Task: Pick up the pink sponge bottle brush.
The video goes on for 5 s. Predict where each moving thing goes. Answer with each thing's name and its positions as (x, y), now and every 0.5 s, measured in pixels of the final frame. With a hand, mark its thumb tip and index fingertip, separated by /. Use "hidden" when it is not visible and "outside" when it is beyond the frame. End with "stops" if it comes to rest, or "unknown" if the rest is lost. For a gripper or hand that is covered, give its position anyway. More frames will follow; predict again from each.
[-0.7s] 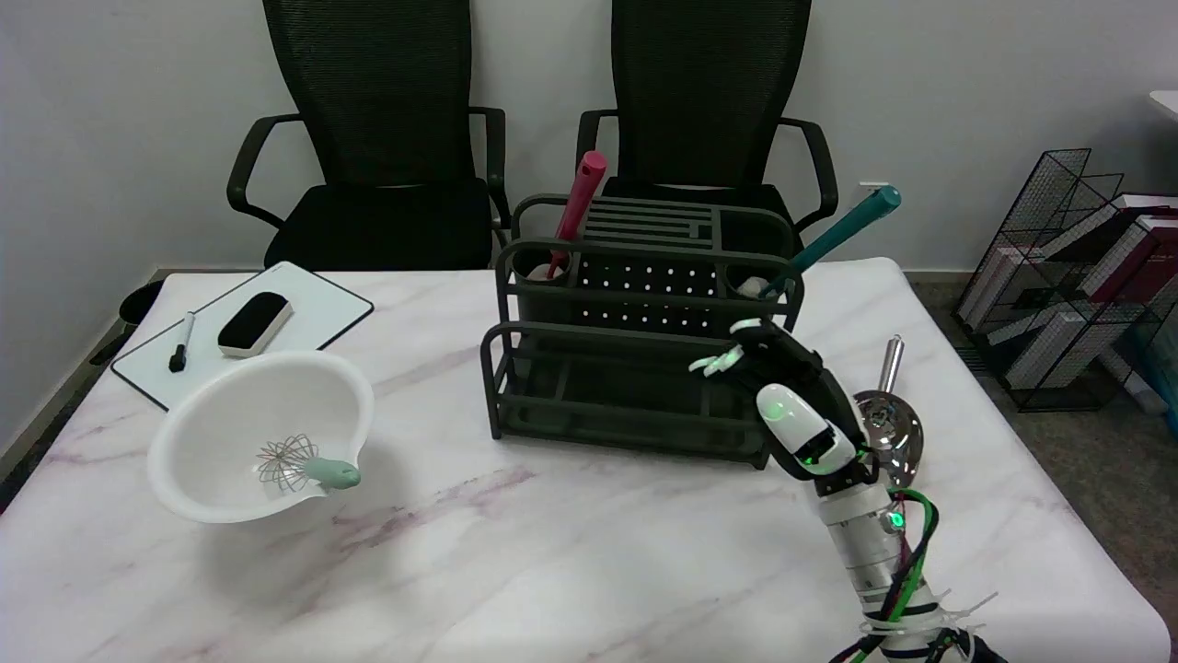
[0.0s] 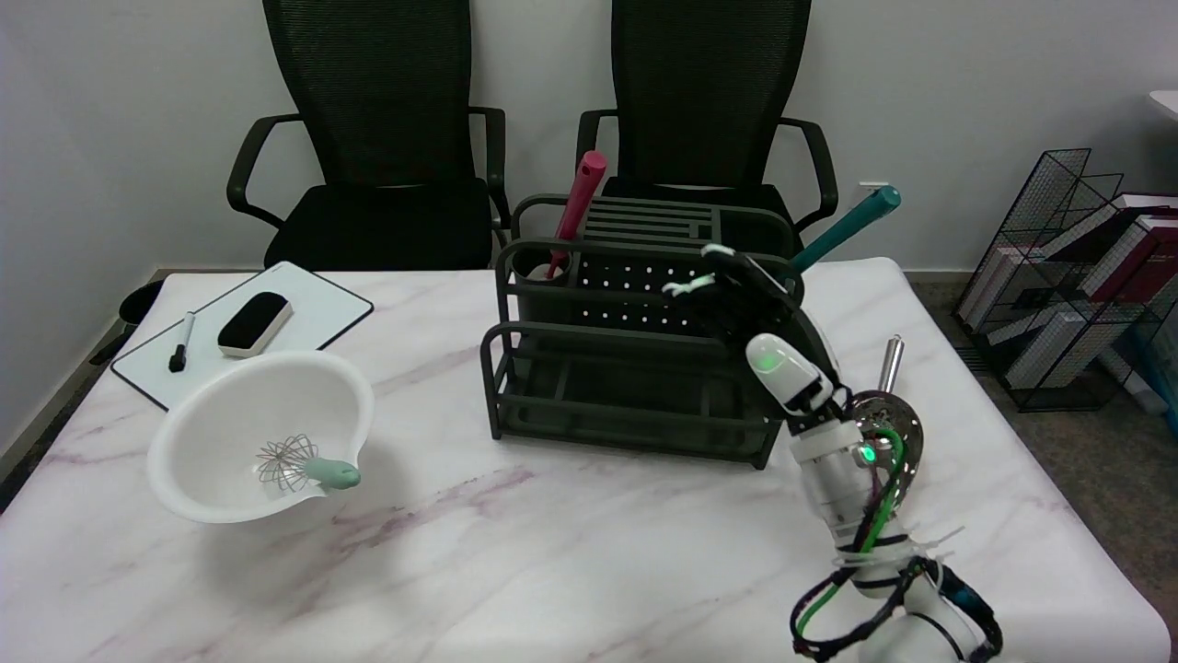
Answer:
five-fingered robot hand: (757, 344)/(707, 249) (717, 269)/(676, 166) (677, 193)/(644, 83) (637, 118)/(613, 0) (595, 143)/(584, 36) (564, 161)/(559, 57) (548, 171)/(540, 64) (540, 184)/(525, 85) (541, 188)/(513, 112) (531, 175)/(521, 122) (521, 162)/(528, 132)

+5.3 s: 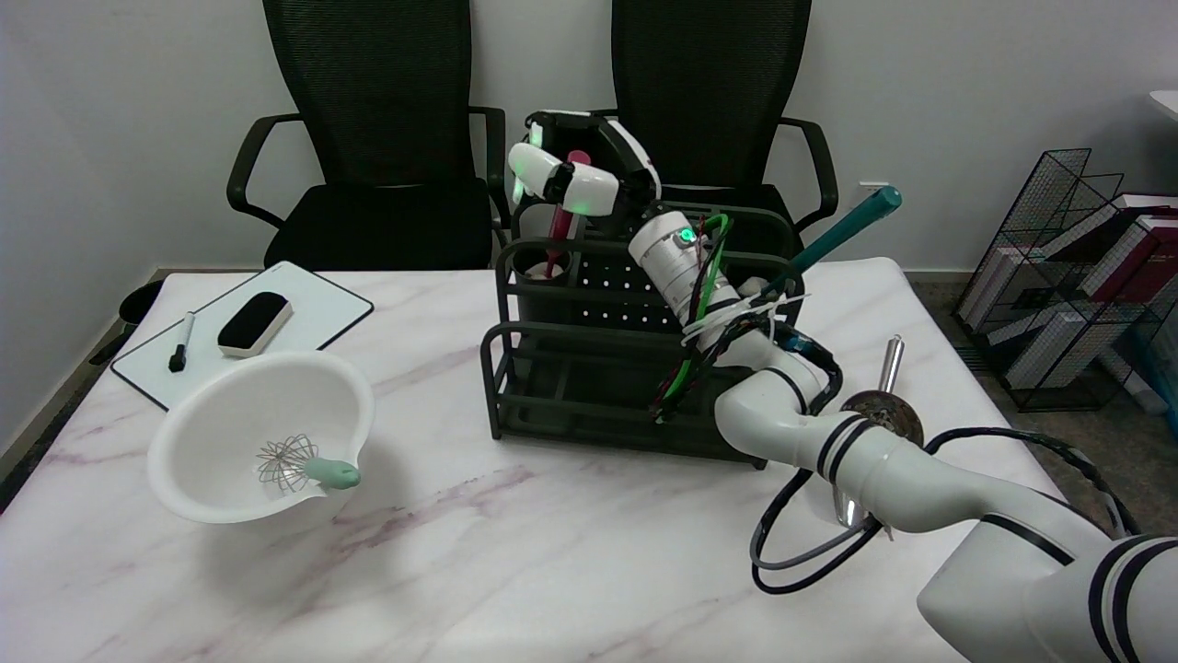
pink sponge bottle brush: (558, 236) (555, 232) (551, 228) (546, 223) (541, 219) (541, 212) (545, 203) (548, 191) (552, 180) (559, 162) (571, 133)
five-fingered robot hand: (515, 155)/(532, 138) (511, 148)/(532, 147) (506, 139)/(528, 146) (499, 128)/(522, 137) (491, 118)/(515, 129) (490, 101)/(515, 116) (499, 81)/(523, 98) (504, 60)/(528, 76) (509, 40)/(533, 55) (512, 28)/(536, 42) outside

